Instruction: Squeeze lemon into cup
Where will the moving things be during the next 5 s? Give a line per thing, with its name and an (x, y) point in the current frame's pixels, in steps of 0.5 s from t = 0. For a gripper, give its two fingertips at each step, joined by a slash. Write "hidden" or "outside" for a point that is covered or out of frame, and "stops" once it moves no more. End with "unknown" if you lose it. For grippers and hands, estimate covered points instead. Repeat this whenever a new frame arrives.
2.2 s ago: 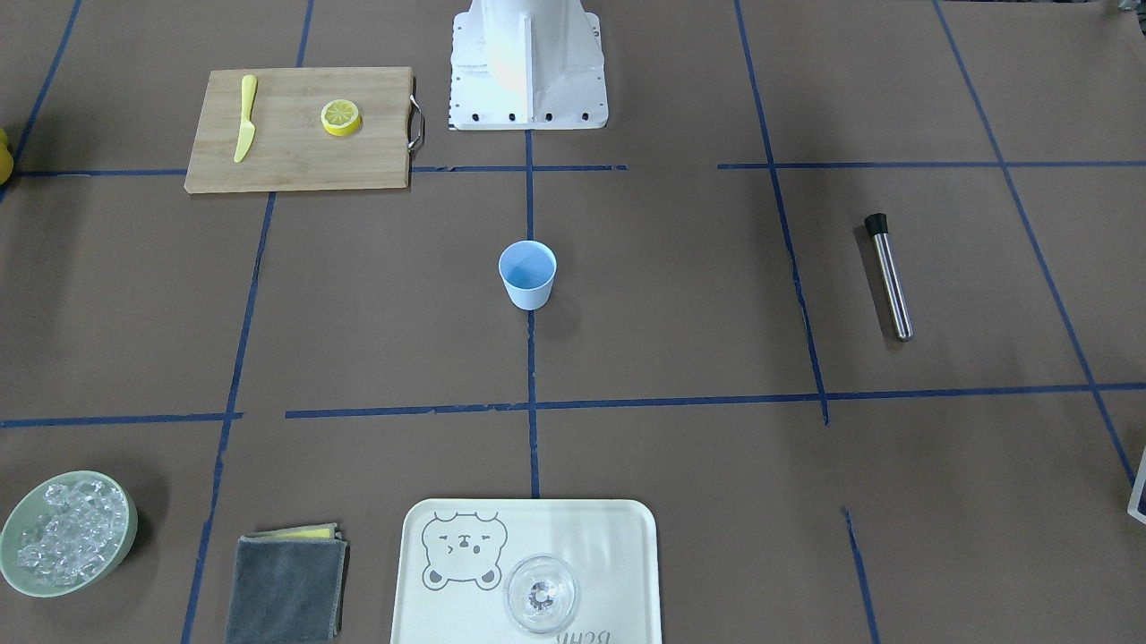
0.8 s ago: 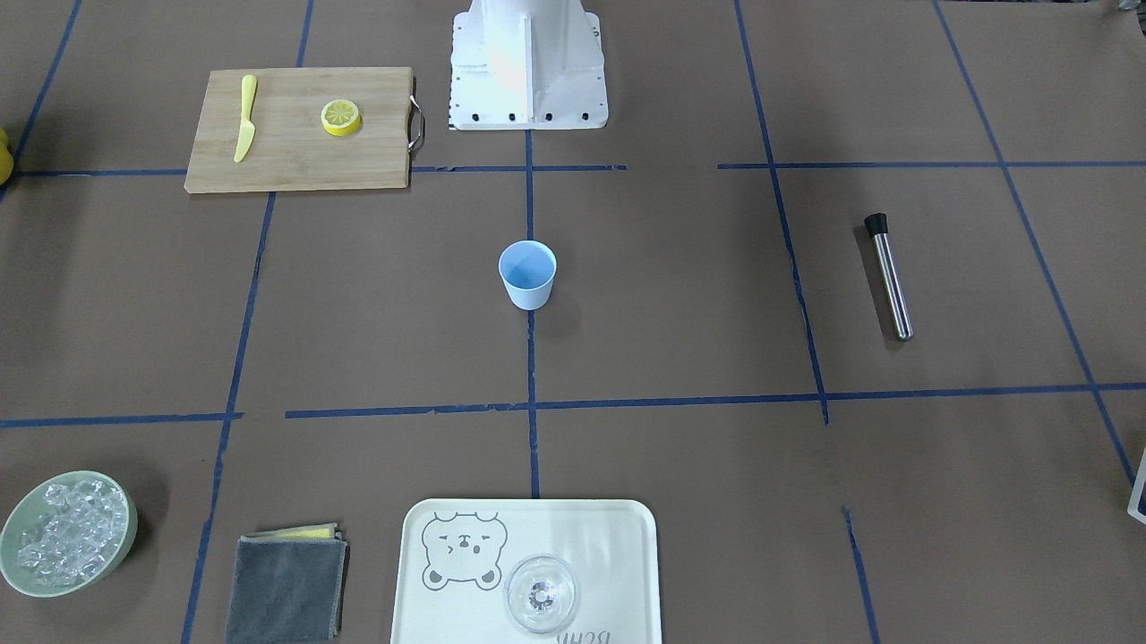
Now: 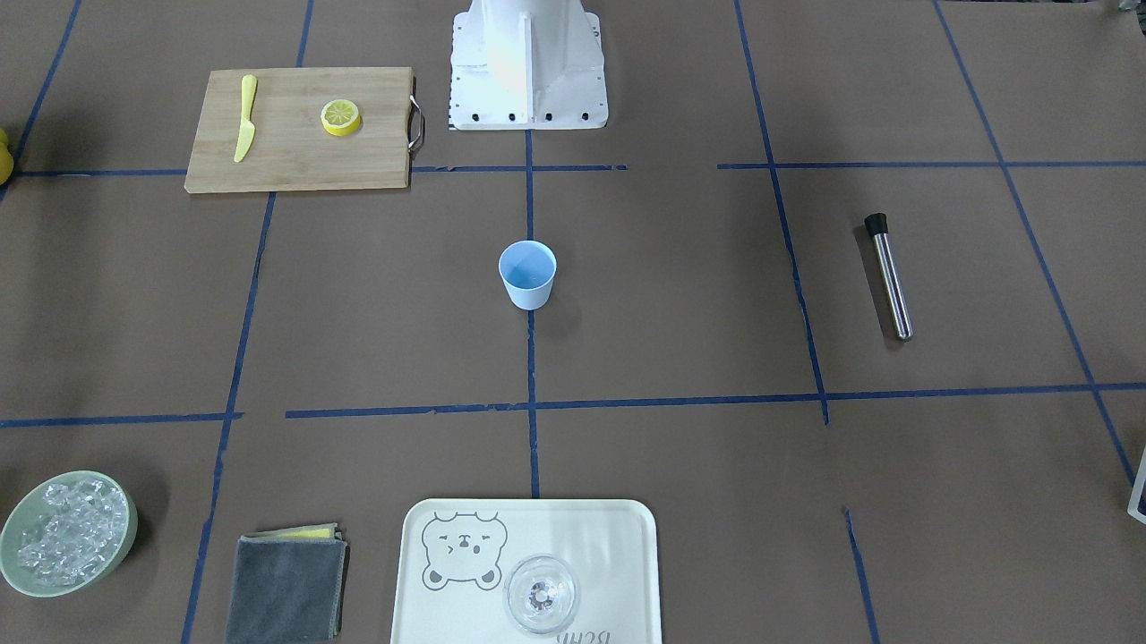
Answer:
robot's right gripper: outside (100, 178)/(34, 194) (264, 157)/(206, 170) (332, 132)/(277, 144) (346, 112)/(292, 123) (348, 106)/(293, 114) (354, 108)/(300, 116) (363, 113)/(310, 121) (358, 120)/(319, 125) (354, 121)/(322, 126) (344, 118)/(321, 121)

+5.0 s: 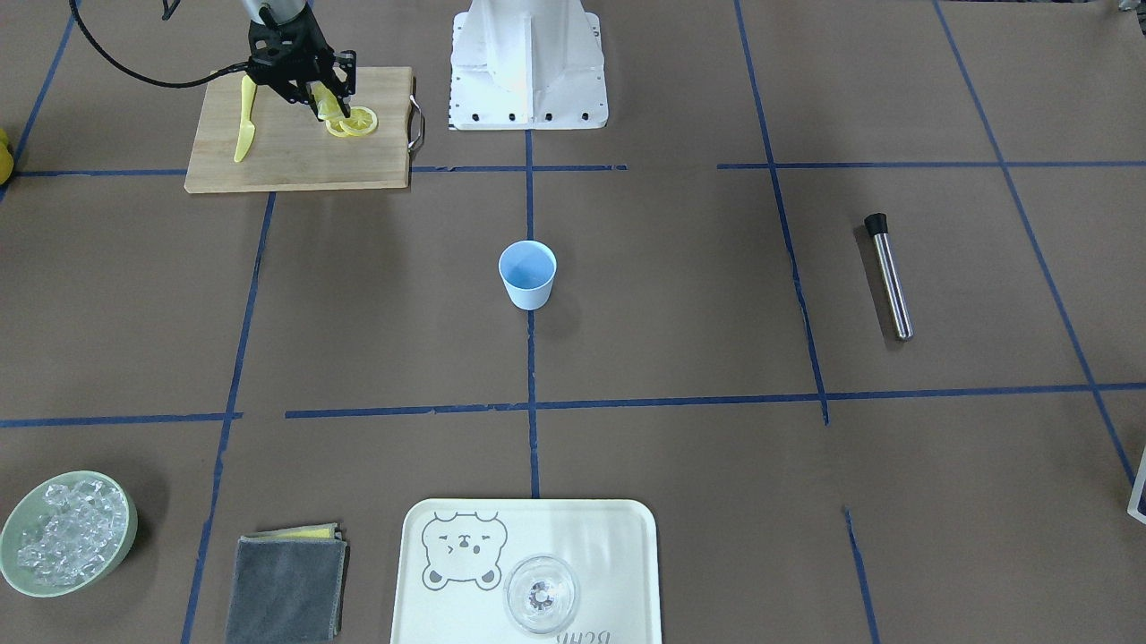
yellow lemon slice: (329, 107) (377, 129) (425, 150) (473, 172) (511, 220) (526, 247) (521, 253) (522, 263) (526, 274) stops
robot's left gripper: outside outside outside outside outside outside outside outside outside (1103, 223)/(1041, 202) (959, 251)/(903, 229)
robot's right gripper: (344, 117)/(321, 121) (345, 115)/(324, 119) (394, 133)/(373, 137) (488, 190)/(466, 192) (536, 250)/(514, 249) (547, 273)/(524, 272) (536, 273)/(509, 272) (547, 265)/(496, 263) (549, 256)/(494, 254) (431, 243)/(365, 243) (239, 259)/(168, 266)

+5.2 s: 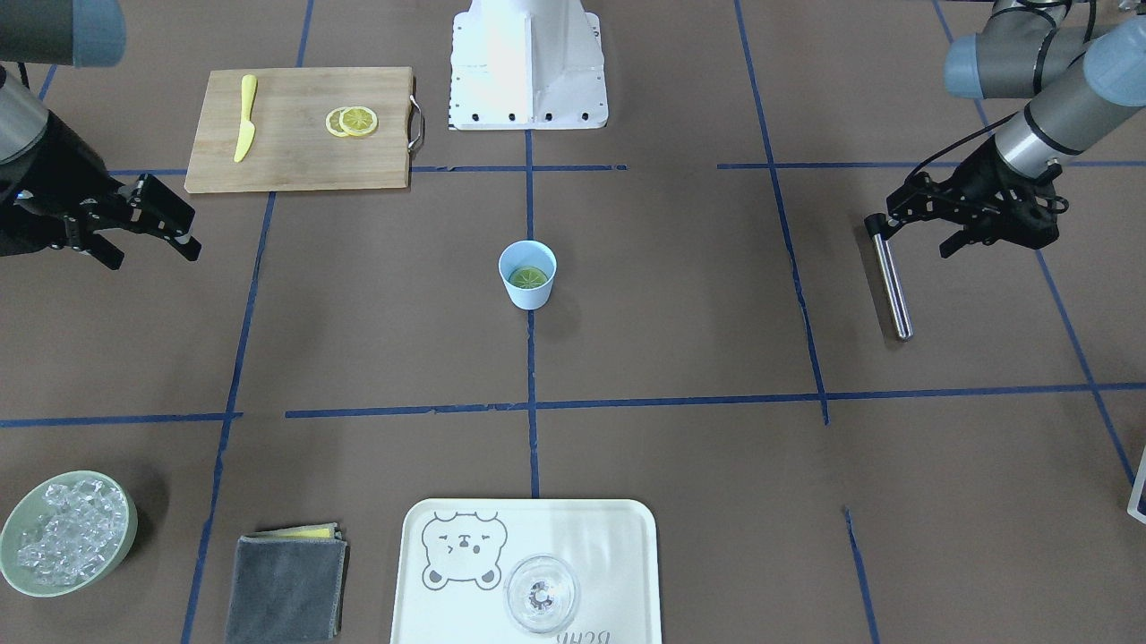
steel muddler with black tip: (888, 276) (888, 276) (888, 276) (888, 276) (885, 276) (883, 277) (844, 239) (768, 191) (688, 156) (617, 188) (546, 220)
robot's left gripper: (938, 253)/(883, 237) (921, 263)/(869, 259) (922, 284)/(871, 284) (912, 299)/(867, 299) (898, 302)/(876, 302) (892, 305)/(875, 304) (856, 271)/(836, 266) (784, 217)/(761, 205) (672, 178)/(649, 161) (576, 183)/(553, 168) (541, 236)/(519, 223)
robot's right gripper: (195, 261)/(122, 269) (155, 261)/(81, 269) (152, 256)/(79, 263) (153, 255)/(80, 262) (153, 255)/(80, 262) (153, 256)/(80, 263) (148, 255)/(76, 263) (133, 247)/(63, 255) (108, 243)/(39, 249) (82, 242)/(13, 246) (74, 242)/(5, 245)

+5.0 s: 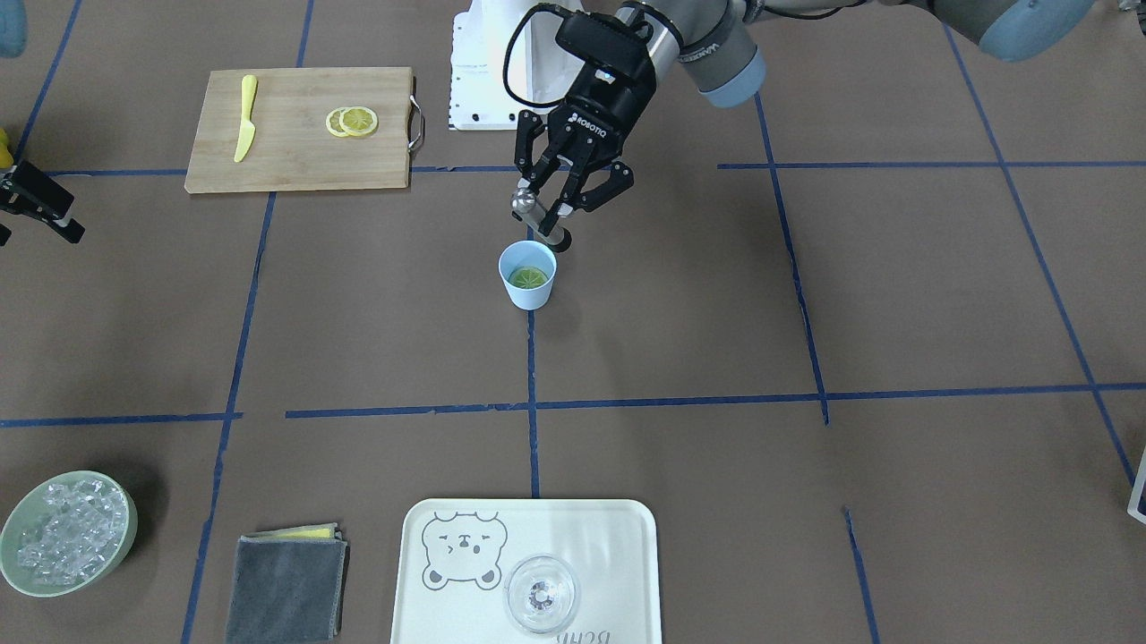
steel muddler with black tip: (541, 222) (524, 232) (507, 243) (502, 249) (506, 256) (505, 253) (498, 244) (491, 235) (562, 254) (634, 273) (724, 283)
robot's left gripper: (539, 238)/(517, 225) (515, 245)/(494, 234) (501, 258)/(480, 248) (498, 263)/(478, 253) (502, 272)/(483, 263) (506, 275)/(487, 266) (502, 272)/(484, 263) (486, 247)/(466, 237) (492, 227)/(469, 214) (606, 284)/(581, 270) (769, 326)/(744, 320)

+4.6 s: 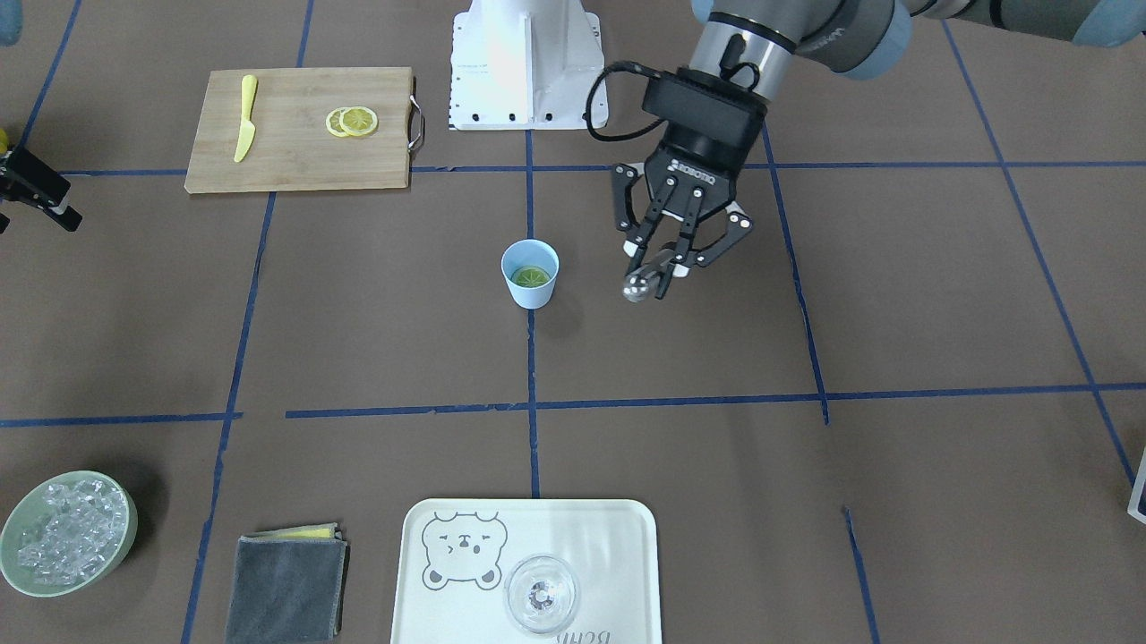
steel muddler with black tip: (650, 277) (746, 285) (841, 292) (905, 295) stops
robot's left gripper: (651, 299)/(625, 287) (790, 322)/(767, 318) (852, 320)/(831, 320) (916, 324)/(896, 323) (927, 320)/(907, 322) (927, 320)/(908, 322) (927, 322)/(908, 323) (926, 323)/(906, 324) (925, 320)/(906, 321) (928, 320)/(901, 321) (940, 314)/(886, 315)

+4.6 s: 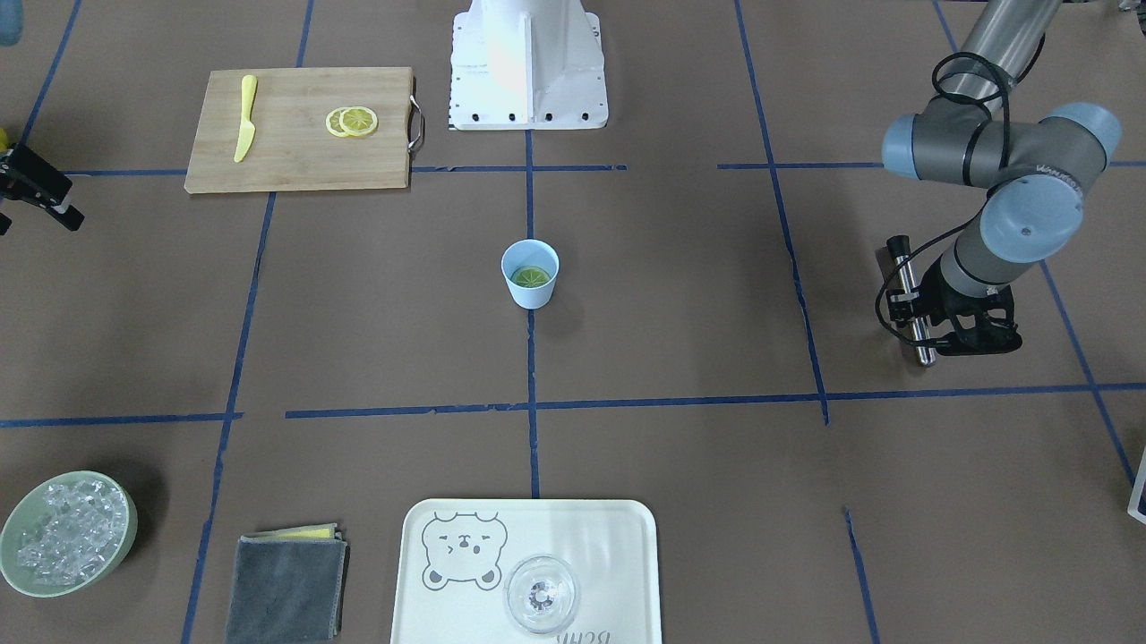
robot's left gripper: (930, 320)/(899, 321) (954, 313)/(892, 312) (1112, 298)/(1038, 288) outside outside outside outside outside outside outside outside
robot's right gripper: (73, 230)/(5, 234) (72, 230)/(5, 234) (4, 255)/outside outside outside outside outside outside outside stops

